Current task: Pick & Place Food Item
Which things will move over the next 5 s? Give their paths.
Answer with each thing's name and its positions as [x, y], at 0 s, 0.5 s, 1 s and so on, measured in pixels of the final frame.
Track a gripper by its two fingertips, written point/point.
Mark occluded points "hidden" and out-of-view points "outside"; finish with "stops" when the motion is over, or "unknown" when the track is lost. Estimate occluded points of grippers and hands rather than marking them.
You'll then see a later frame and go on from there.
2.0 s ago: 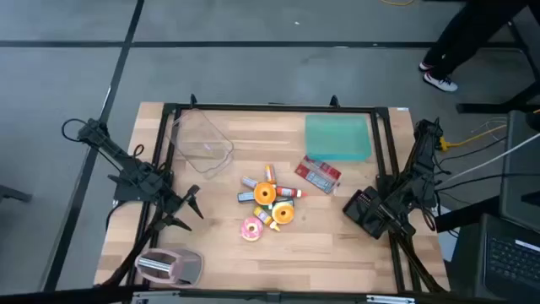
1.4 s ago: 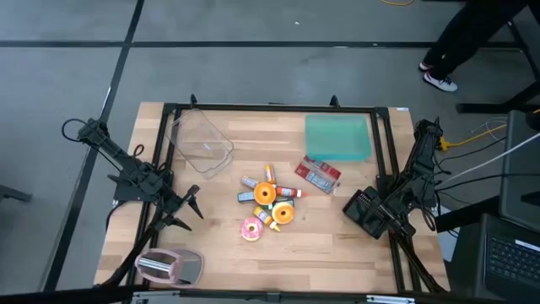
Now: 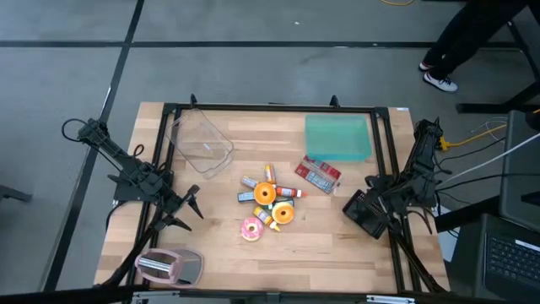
robot's left gripper: [203, 220]/[192, 231] [207, 205]/[200, 219] [204, 153]/[210, 165] [217, 164]/[218, 177] [222, 175]/[221, 188] [219, 161]/[222, 171] [217, 157]/[221, 167] [224, 171]/[224, 182] [254, 195]/[253, 208] [251, 207]/[251, 219] [249, 217]/[250, 229]
robot's right gripper: [362, 222]/[356, 209] [373, 226]/[368, 213] [368, 212]/[364, 197] [357, 193]/[354, 178] [361, 203]/[356, 187] [359, 198]/[354, 183] [357, 190]/[354, 175] [355, 182]/[353, 168] [353, 176]/[352, 163] stops

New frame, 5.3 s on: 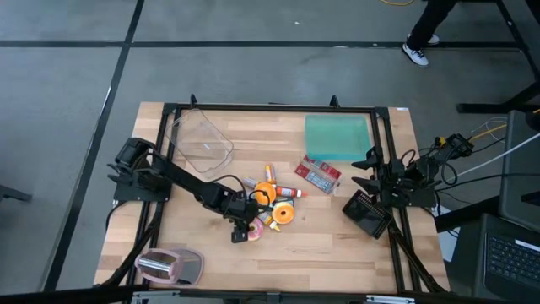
pink frosted toy donut: [251, 229] [254, 228] [271, 223] [296, 193] [326, 193] [348, 200] [354, 202] [348, 203] [340, 174] [341, 162] [346, 161]
robot's left gripper: [249, 219]/[250, 230] [252, 223]/[252, 224] [271, 216]/[271, 217] [297, 184]/[297, 185] [326, 190]/[325, 191] [349, 196]/[349, 197] [354, 197]/[353, 198] [345, 193]/[345, 194] [327, 149]/[327, 150] [339, 152]/[339, 153] [343, 155]/[343, 156]
robot's right gripper: [352, 177]/[351, 164] [353, 177]/[352, 163] [354, 176]/[352, 163] [361, 156]/[366, 142] [369, 158]/[372, 144] [369, 166]/[370, 151] [369, 168]/[370, 153] [367, 173]/[367, 158] [361, 168]/[363, 155] [354, 170]/[356, 157] [350, 168]/[353, 155]

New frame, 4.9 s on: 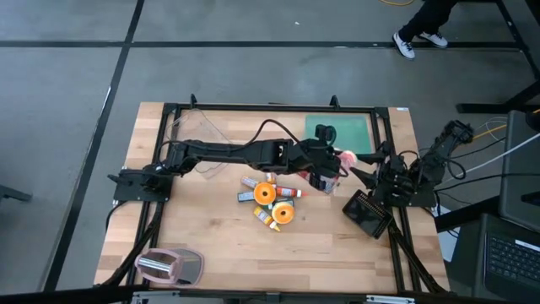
pink frosted toy donut: [346, 161] [347, 160] [347, 153] [346, 172] [345, 190] [353, 193] [360, 202] [362, 206] [362, 209] stops
robot's left gripper: [342, 153]/[342, 154] [342, 155]/[342, 156] [331, 139]/[329, 149] [323, 120]/[322, 133] [326, 128]/[325, 141] [325, 128]/[324, 141] [324, 127]/[323, 140] [325, 128]/[323, 141] [325, 128]/[324, 141] [323, 126]/[322, 139] [312, 128]/[310, 145]
robot's right gripper: [351, 168]/[354, 155] [350, 162]/[351, 158] [352, 157]/[352, 157] [345, 179]/[345, 179] [349, 197]/[349, 197] [359, 195]/[359, 194] [365, 208]/[365, 207] [372, 207]/[372, 207] [370, 212]/[375, 204] [363, 208]/[369, 199] [334, 189]/[339, 176]

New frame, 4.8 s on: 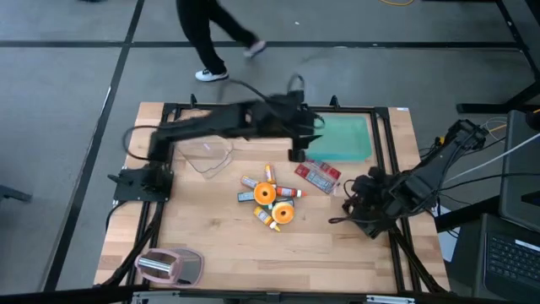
blue frosted toy donut with orange base: [265, 193] [265, 193] [265, 193] [265, 193] [265, 193] [265, 193] [265, 193] [274, 193] [293, 178] [308, 172] [313, 173]
robot's left gripper: [321, 120]/[321, 137] [300, 150]/[296, 168] [263, 162]/[262, 177] [262, 170]/[263, 182] [266, 180]/[268, 192] [262, 179]/[265, 190] [263, 183]/[265, 191] [273, 190]/[273, 191] [295, 172]/[295, 173] [309, 164]/[309, 165] [315, 167]/[315, 168]
robot's right gripper: [344, 200]/[349, 190] [335, 208]/[336, 191] [321, 217]/[321, 201] [312, 198]/[313, 185] [311, 202]/[311, 188] [312, 204]/[312, 191] [312, 204]/[312, 191] [317, 201]/[317, 186] [324, 185]/[327, 172] [321, 185]/[323, 174] [320, 185]/[321, 173]

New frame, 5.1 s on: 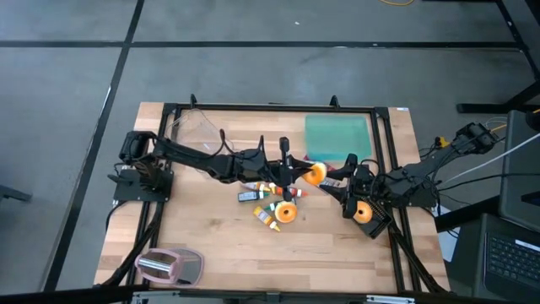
blue frosted toy donut with orange base: [314, 173] [315, 174] [316, 176] [317, 175] [319, 168] [332, 172] [345, 186] [358, 202] [365, 211] stops
robot's left gripper: [315, 168]/[315, 169] [314, 171]/[314, 172] [313, 172]/[313, 173] [311, 161]/[312, 168] [298, 147]/[299, 162] [292, 148]/[294, 162] stops
robot's right gripper: [320, 184]/[321, 173] [320, 179]/[323, 168] [320, 181]/[321, 174] [320, 180]/[320, 180] [323, 173]/[323, 173] [335, 177]/[335, 176] [353, 186]/[354, 186] [370, 207]/[370, 207] [375, 208]/[375, 207] [373, 207]/[374, 206] [370, 208]/[375, 203]

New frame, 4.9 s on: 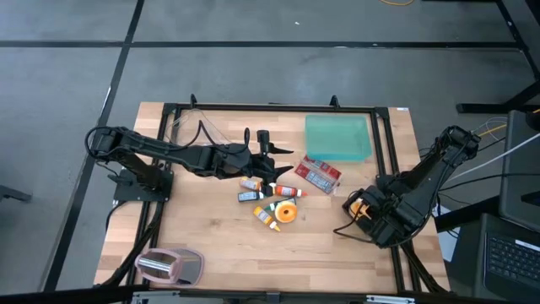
robot's left gripper: [293, 152]/[294, 166] [293, 152]/[294, 166] [293, 159]/[292, 173] [291, 161]/[291, 174] stops
robot's right gripper: [370, 208]/[374, 204] [369, 209]/[375, 202] [359, 220]/[364, 212] [355, 228]/[360, 220] [358, 222]/[360, 220] [366, 214]/[366, 214] [370, 210]/[370, 210] [375, 206]/[375, 206] [380, 202]/[380, 202] [367, 207]/[371, 202] [358, 219]/[364, 211]

